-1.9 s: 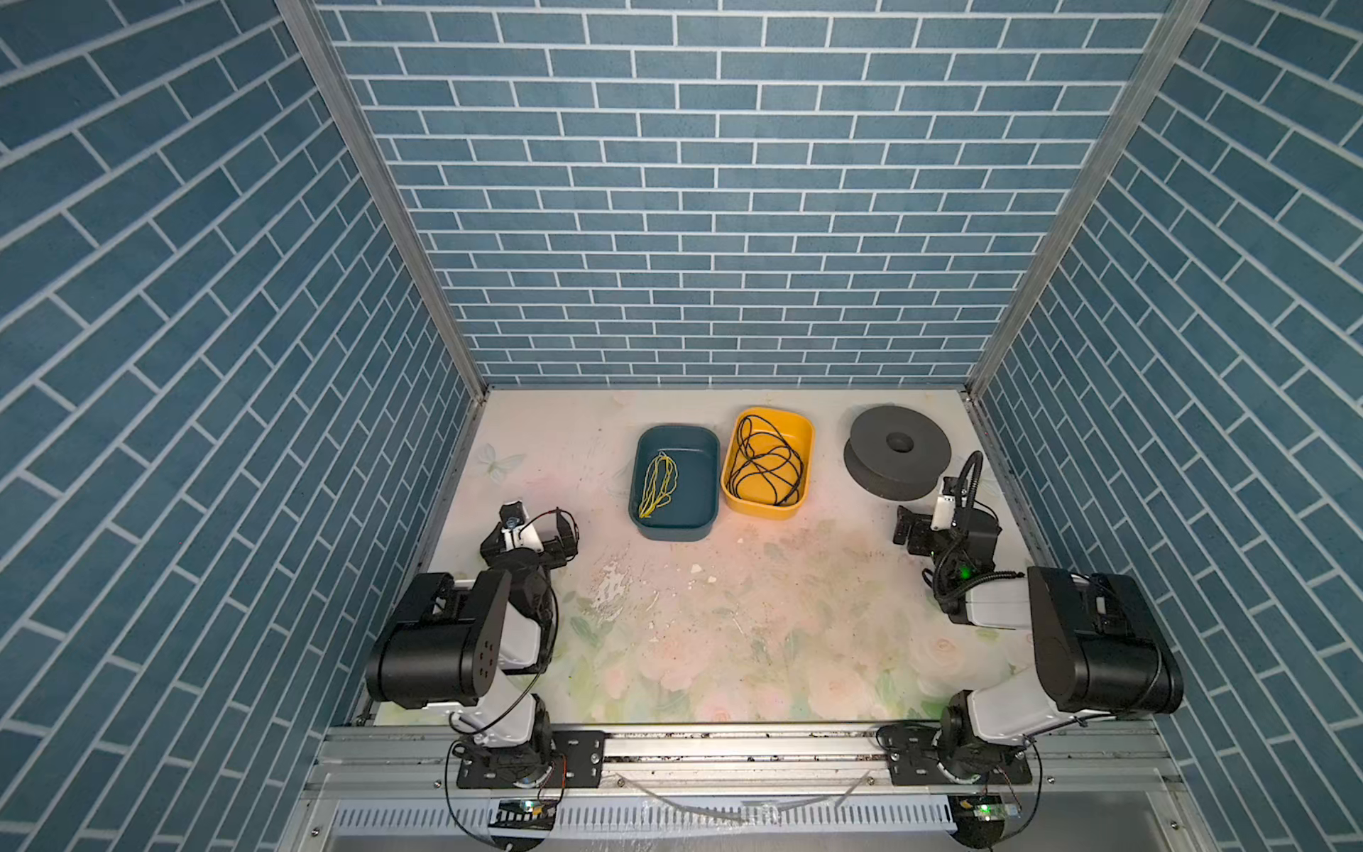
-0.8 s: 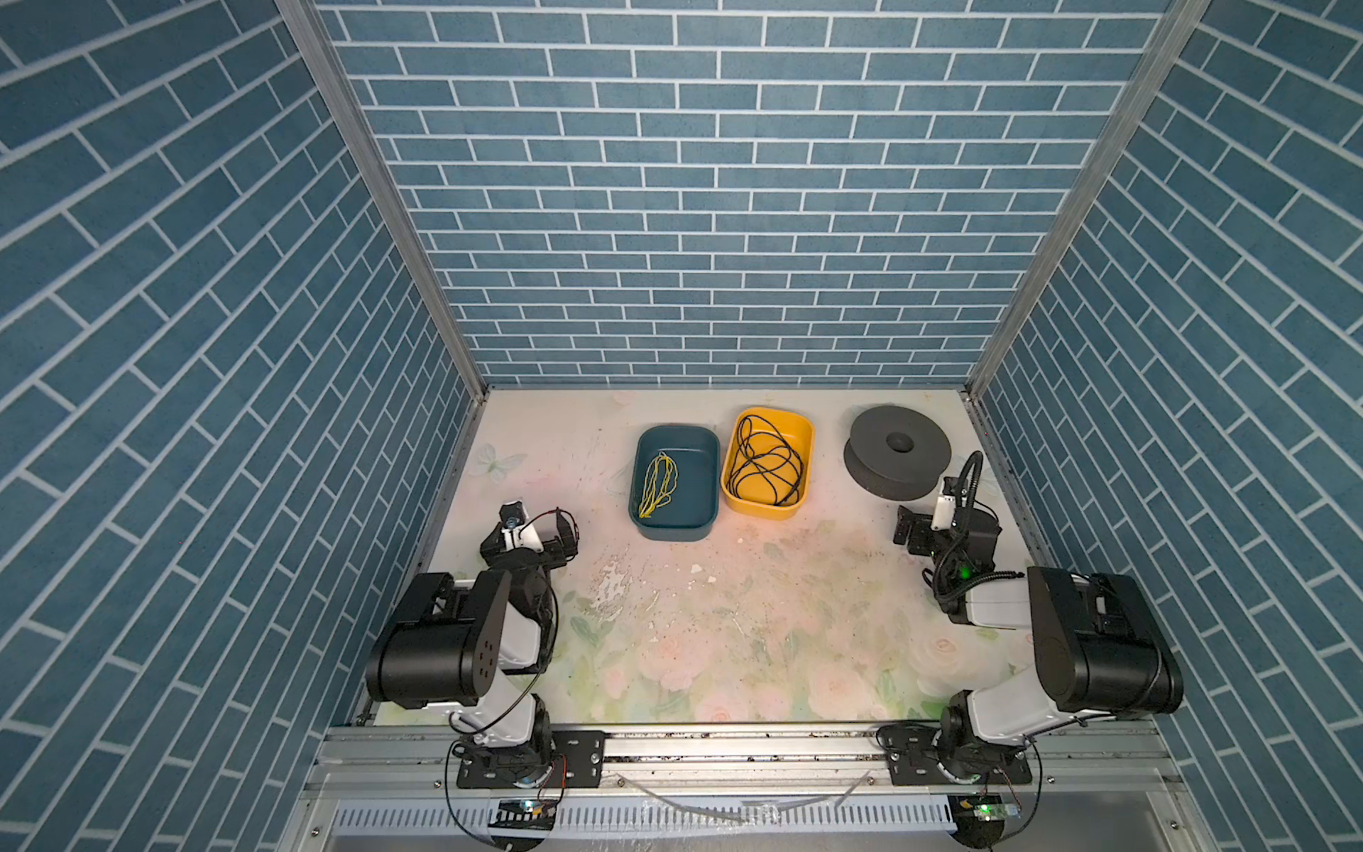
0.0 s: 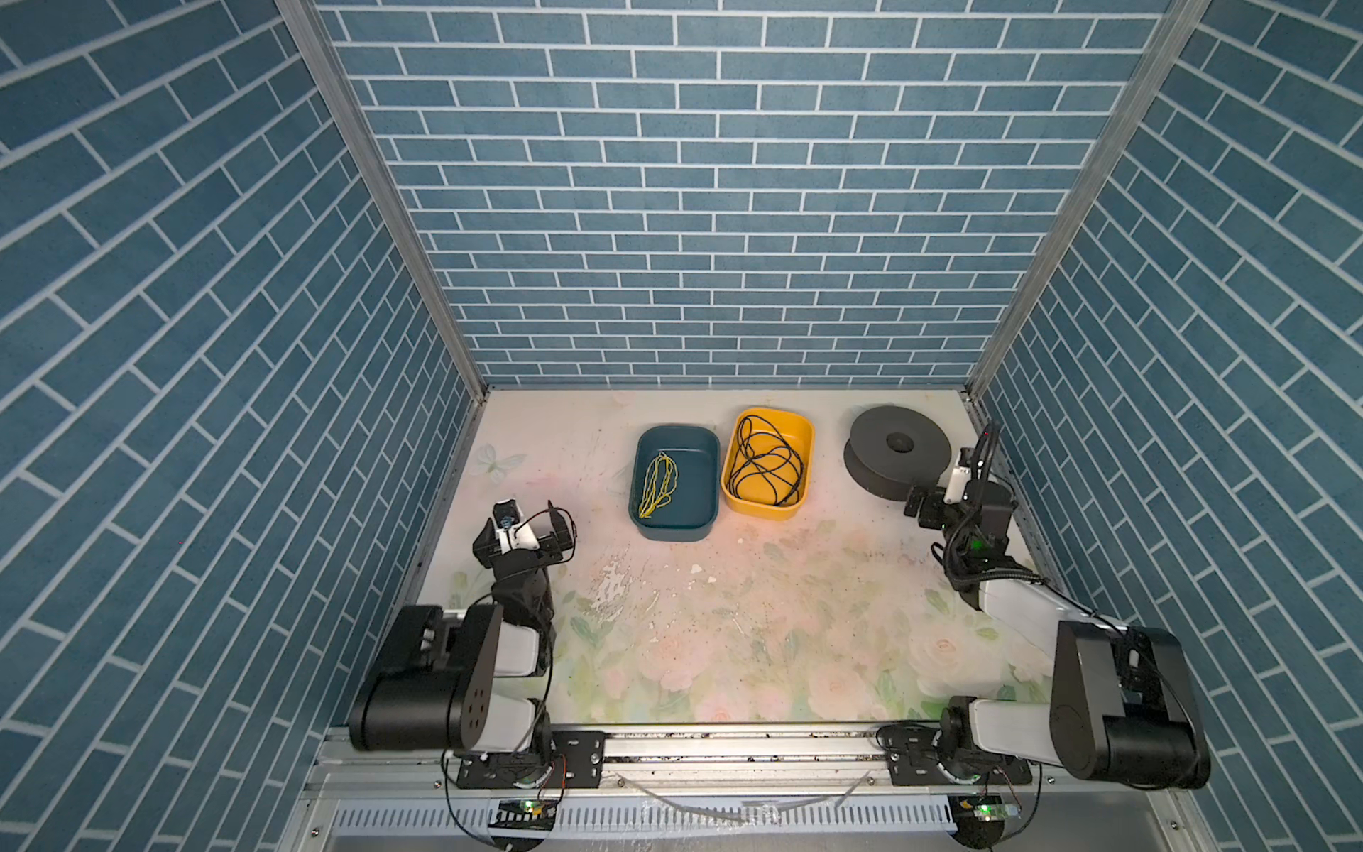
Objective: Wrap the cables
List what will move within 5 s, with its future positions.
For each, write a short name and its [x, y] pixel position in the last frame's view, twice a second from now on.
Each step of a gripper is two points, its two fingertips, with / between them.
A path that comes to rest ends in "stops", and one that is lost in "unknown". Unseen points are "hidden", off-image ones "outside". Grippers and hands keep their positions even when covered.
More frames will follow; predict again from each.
black cable: [767, 462] [767, 462] [767, 462] [767, 462] [767, 462] [767, 462] [767, 463] [767, 466] [767, 465] [774, 461] [805, 466]
robot's left gripper: [495, 520]/[549, 505] [483, 498]/[541, 475] [582, 465]/[637, 467] [625, 459]/[677, 464] [624, 477]/[673, 480] [607, 492]/[655, 493] [608, 497]/[656, 497] [606, 500]/[653, 499] [620, 523]/[663, 523] [658, 563]/[702, 563] [676, 559]/[711, 557]
robot's right gripper: [915, 481]/[969, 489] [906, 473]/[955, 492] [878, 480]/[928, 498] [871, 476]/[914, 490] [827, 461]/[863, 473] [760, 430]/[800, 433] [742, 454]/[781, 448] [742, 463]/[760, 457] [750, 457]/[751, 457] [775, 401]/[776, 400] [843, 423]/[845, 422]

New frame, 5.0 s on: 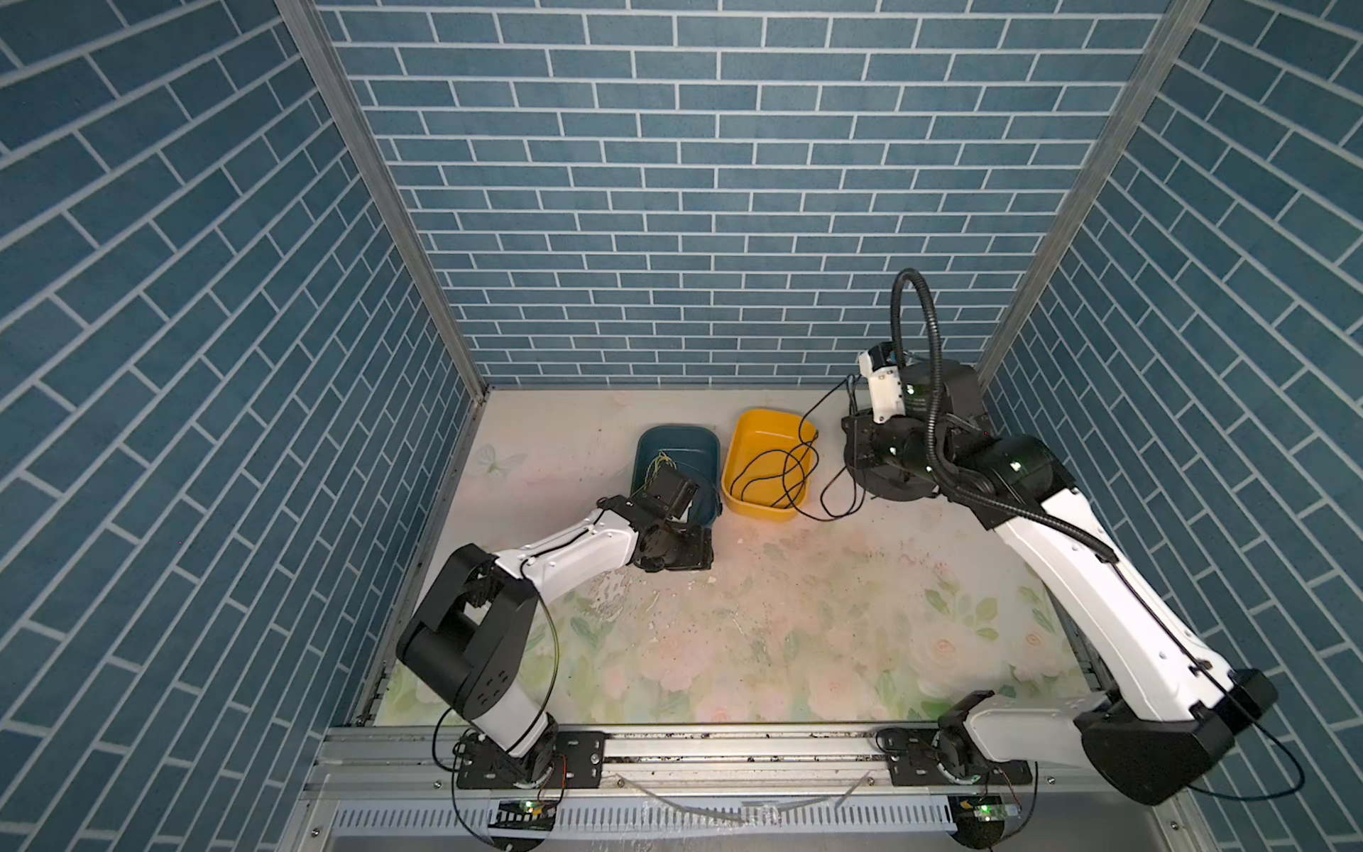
black cable: [805, 466] [831, 526] [835, 532] [856, 543] [858, 541] [858, 541] [858, 541] [856, 537] [846, 516] [823, 520] [774, 544]
robot's left gripper: [676, 559]/[711, 557] [672, 511]/[703, 507] [663, 510]/[700, 507] [654, 526]/[692, 526] [657, 532]/[694, 532] [661, 535]/[698, 533] [657, 539]/[694, 538] [656, 537]/[693, 535] [654, 532]/[692, 530] [622, 509]/[662, 505] [581, 498]/[626, 494]
robot's right gripper: [843, 423]/[845, 422] [868, 527]/[869, 526] [862, 554]/[871, 554] [830, 534]/[872, 538] [829, 517]/[866, 521] [845, 502]/[888, 497] [826, 498]/[864, 484] [842, 502]/[853, 498] [854, 446]/[855, 446] [793, 449]/[794, 448] [715, 481]/[716, 480]

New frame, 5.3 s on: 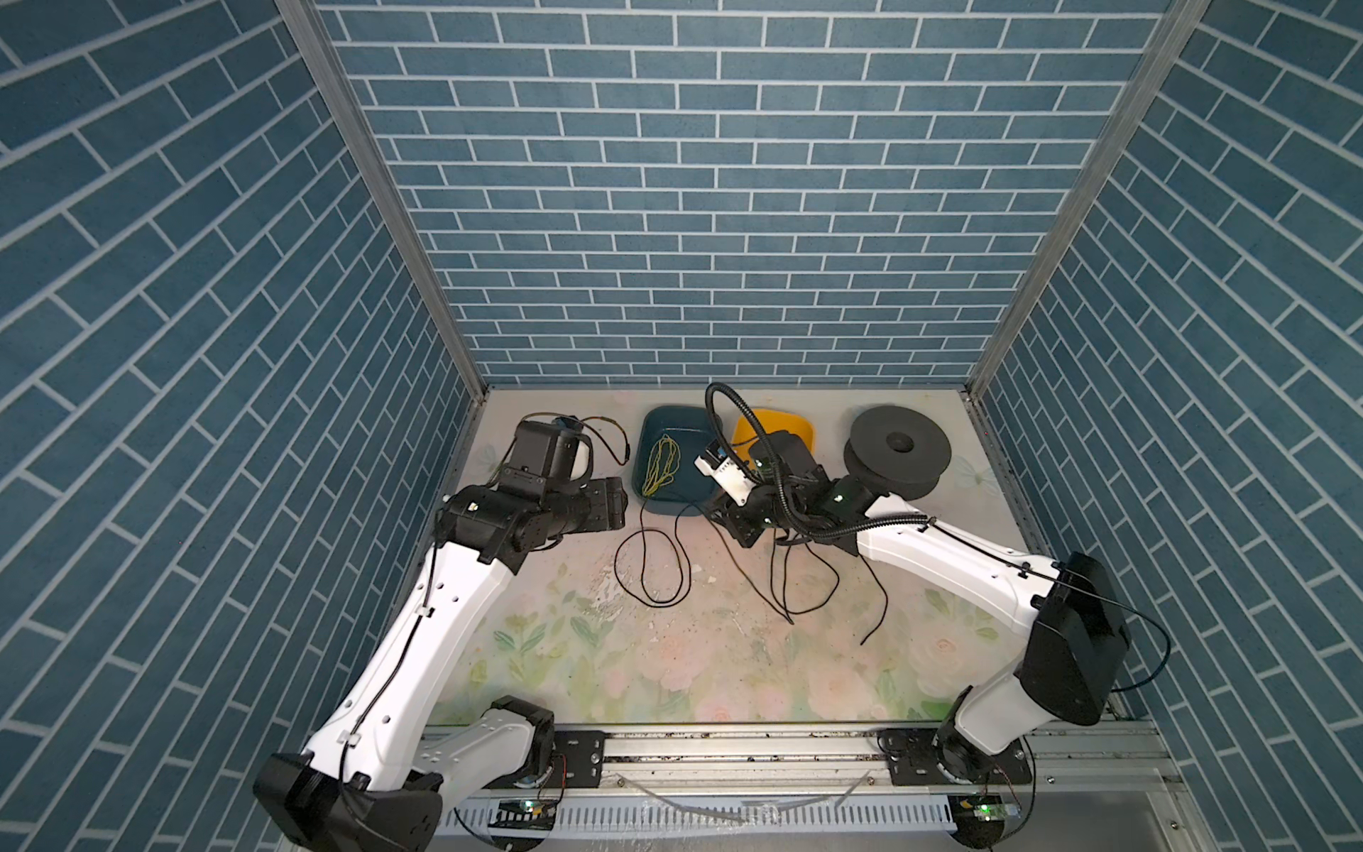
yellow bin: [769, 464] [769, 464] [769, 464] [768, 461] [768, 445] stops
robot's left gripper: [581, 505]/[626, 501] [643, 528]/[684, 529] [660, 540]/[695, 539] [664, 534]/[691, 530] [672, 516]/[697, 511] [676, 502]/[702, 498] [666, 521]/[698, 520] [648, 548]/[683, 547] stops
robot's right gripper: [707, 514]/[714, 507] [750, 527]/[781, 506] [805, 515]/[831, 514] [783, 530]/[802, 532] [781, 494]/[799, 499] [791, 478]/[810, 484] [830, 488]/[864, 501] [896, 495]/[923, 523] [903, 479]/[913, 506] [913, 472]/[919, 498] [914, 444]/[915, 466]

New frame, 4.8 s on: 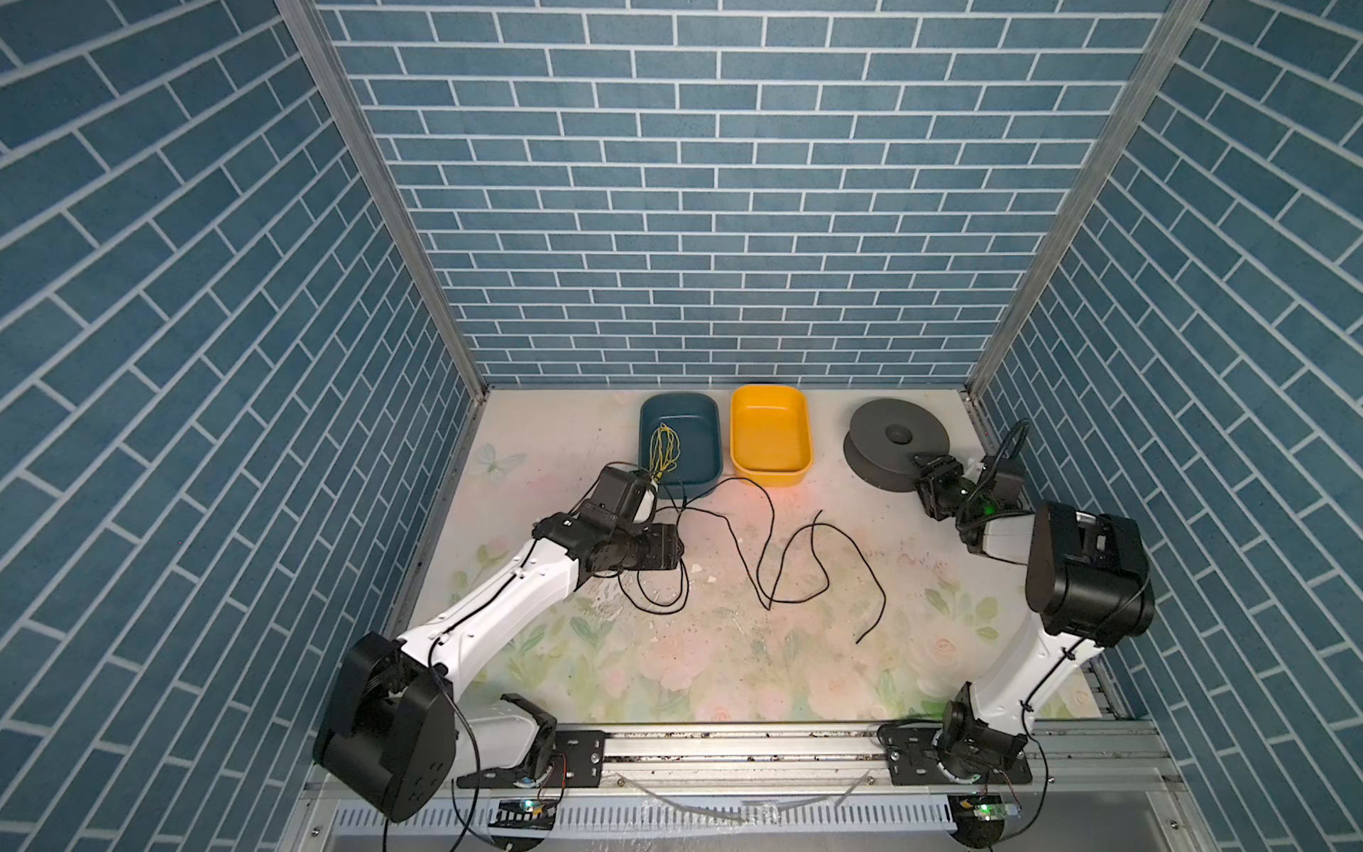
dark grey spool: [897, 445] [898, 447] [901, 450] [895, 461] [876, 483] [845, 483] [821, 484] [809, 494] stops
robot's left gripper: [649, 552]/[683, 551] [650, 551]/[684, 550] [646, 551]/[680, 551] [649, 542]/[683, 543] [656, 540]/[690, 541] [657, 540]/[690, 540] [657, 542]/[690, 542] [658, 541]/[691, 541] [673, 535]/[706, 537] [720, 511]/[757, 517] [767, 480]/[804, 489]
robot's right gripper: [912, 456]/[916, 481] [911, 445]/[911, 455] [917, 439]/[917, 441] [902, 463]/[903, 464] [873, 488]/[874, 488] [839, 479]/[841, 479] [799, 491]/[801, 490] [793, 495]/[794, 495] [784, 491]/[799, 488] [787, 481]/[824, 473] [842, 494]/[885, 493]

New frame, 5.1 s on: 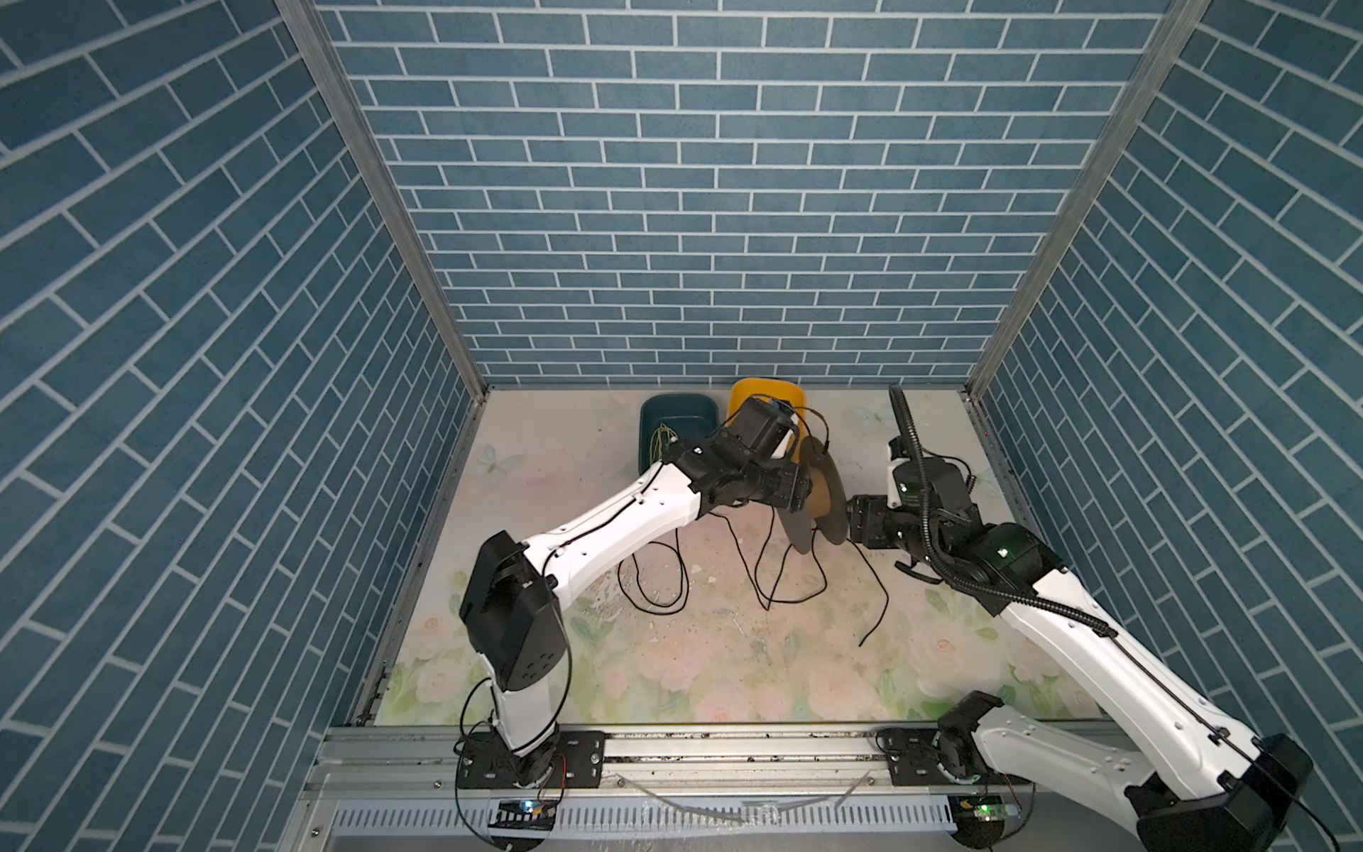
black cable: [743, 556] [743, 559] [743, 564] [743, 569] [743, 569] [743, 569] [743, 569] [738, 578] [730, 584] stops
dark grey spool: [809, 494] [809, 496] [807, 498] [801, 505] [760, 496] [684, 486] [658, 498] [663, 493] [678, 490] [716, 486] [751, 483]
robot's left gripper: [773, 479]/[809, 488] [792, 471]/[815, 478] [795, 481]/[796, 482] [786, 486]/[787, 486] [743, 474]/[744, 474] [662, 465]/[663, 466] [633, 484]/[634, 484] [636, 482]/[637, 482] [647, 475]/[648, 476] [695, 466]/[696, 466] [728, 474]/[729, 474]
robot's right gripper: [848, 505]/[891, 506] [858, 533]/[901, 537] [861, 534]/[903, 538] [855, 533]/[893, 538] [826, 537]/[859, 540] [782, 511]/[809, 514] [766, 509]/[784, 510] [722, 528]/[734, 527] [703, 554]/[716, 550] [762, 537]/[793, 529] [814, 546]/[854, 545]

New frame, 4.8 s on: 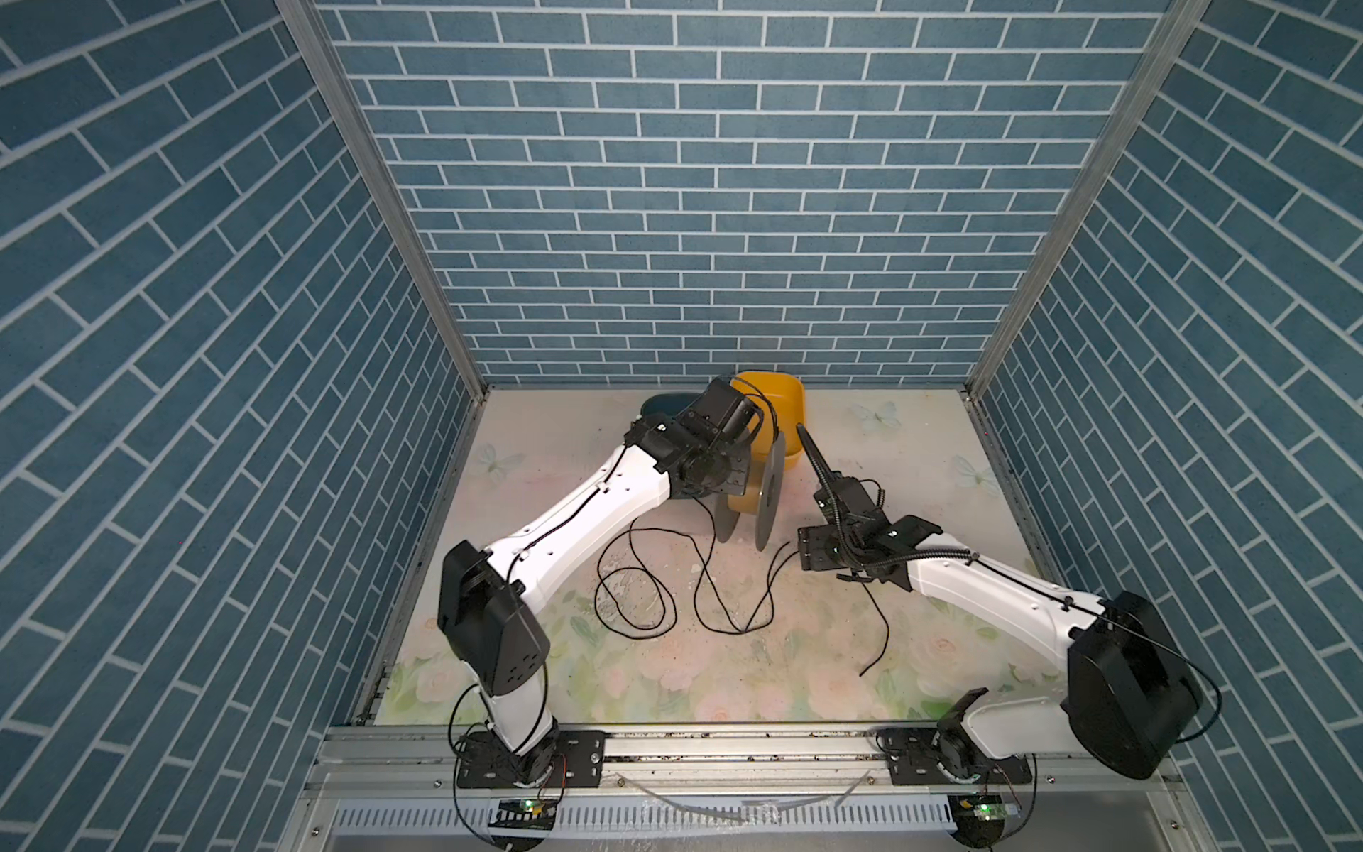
robot's left gripper: [726, 473]/[727, 473] [735, 464]/[736, 464] [734, 460]/[741, 461] [732, 457]/[752, 458] [712, 460]/[745, 466] [685, 504]/[718, 513] [684, 509]/[716, 518] [688, 506]/[719, 515] [690, 509]/[721, 517] [708, 501]/[739, 510] [739, 494]/[769, 501]
robot's right gripper: [800, 546]/[839, 542] [825, 554]/[864, 554] [825, 552]/[863, 554] [808, 548]/[838, 551] [796, 547]/[819, 549] [778, 568]/[794, 569] [762, 607]/[779, 608] [756, 603]/[764, 604] [764, 605]/[764, 605] [796, 576]/[796, 576] [834, 570]/[835, 569]

